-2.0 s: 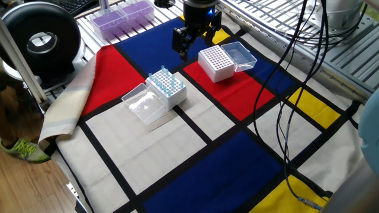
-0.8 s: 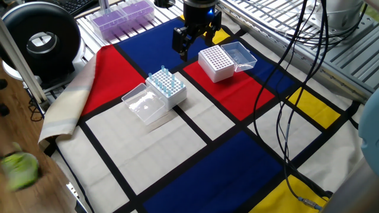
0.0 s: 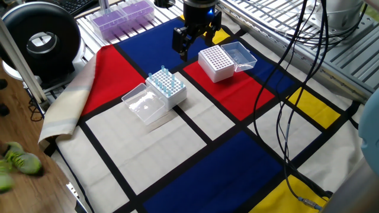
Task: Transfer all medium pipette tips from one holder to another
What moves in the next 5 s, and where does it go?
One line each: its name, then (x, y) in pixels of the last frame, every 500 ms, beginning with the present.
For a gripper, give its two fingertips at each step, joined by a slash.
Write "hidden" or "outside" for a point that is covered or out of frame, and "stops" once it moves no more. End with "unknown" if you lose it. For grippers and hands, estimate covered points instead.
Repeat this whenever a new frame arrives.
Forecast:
black robot gripper: (184, 60)/(209, 46) (186, 60)/(206, 48) (193, 60)/(196, 59) (192, 60)/(195, 59) (192, 60)/(195, 59) (192, 60)/(195, 59) (192, 61)/(195, 60) (193, 61)/(196, 60) (193, 62)/(196, 60) (191, 63)/(194, 62) (186, 61)/(189, 60)

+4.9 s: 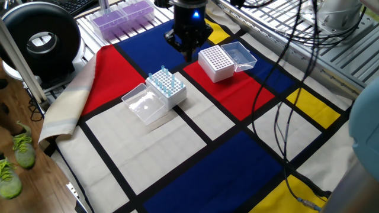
black robot gripper: (187, 62)/(190, 60) (183, 60)/(186, 59) (183, 62)/(186, 61) (183, 60)/(186, 59) (184, 58)/(187, 57) (185, 58)/(188, 57) (181, 60)/(184, 59) (181, 60)/(184, 59) (181, 60)/(184, 59) (179, 69)/(187, 67) (180, 73)/(190, 71)

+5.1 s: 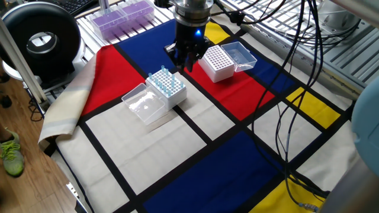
black robot gripper: (181, 73)/(190, 71) (181, 75)/(191, 72) (181, 75)/(191, 72) (181, 75)/(190, 73) (181, 78)/(188, 75) (179, 78)/(186, 75) (179, 78)/(185, 75) (179, 78)/(186, 76) (179, 82)/(187, 78) stops

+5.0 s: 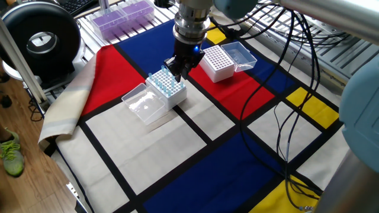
black robot gripper: (178, 82)/(185, 79) (178, 82)/(185, 79) (178, 82)/(185, 79) (175, 83)/(182, 80) (175, 83)/(182, 80) (178, 85)/(185, 82) (178, 88)/(185, 85) stops

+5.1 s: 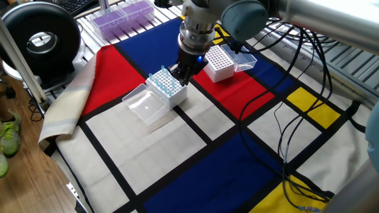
light blue pipette tip: (183, 89) (183, 88) (184, 86) (184, 85) (186, 81) (194, 71) (194, 73) (194, 73) (194, 73) stops
black robot gripper: (182, 86)/(186, 85) (183, 86)/(186, 84) (184, 83)/(187, 81) (184, 82)/(187, 80) (185, 78)/(189, 76) (194, 66)/(197, 64) (194, 69)/(197, 67) (194, 69)/(197, 67) (194, 68)/(197, 66) (194, 64)/(197, 63) (194, 64)/(197, 63)

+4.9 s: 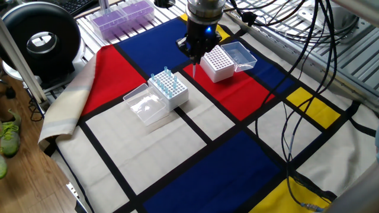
light blue pipette tip: (194, 70) (194, 70) (235, 53) (234, 54) (233, 55) (233, 56) (233, 56) (235, 60) stops
black robot gripper: (194, 64)/(197, 63) (194, 64)/(197, 63) (236, 48)/(239, 46) (235, 49)/(238, 47) stops

